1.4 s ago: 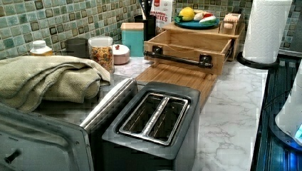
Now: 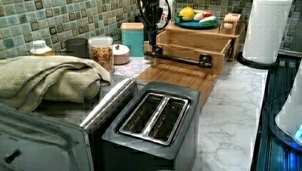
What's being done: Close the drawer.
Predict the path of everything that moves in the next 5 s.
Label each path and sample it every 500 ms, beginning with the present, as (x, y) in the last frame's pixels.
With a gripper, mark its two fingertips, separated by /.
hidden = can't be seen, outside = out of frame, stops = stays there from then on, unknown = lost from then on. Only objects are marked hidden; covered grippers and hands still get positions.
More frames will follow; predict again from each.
wooden drawer with black handle: (188, 51) (188, 51) (188, 51) (189, 50) (190, 49) (193, 46) (197, 42) (201, 39) stops
black robot gripper: (152, 46)/(154, 44) (163, 57)/(164, 56) (173, 69)/(175, 67) (175, 68)/(176, 66) (176, 68)/(178, 66) (181, 64)/(182, 62) (187, 57)/(188, 55) (192, 52)/(193, 50) stops

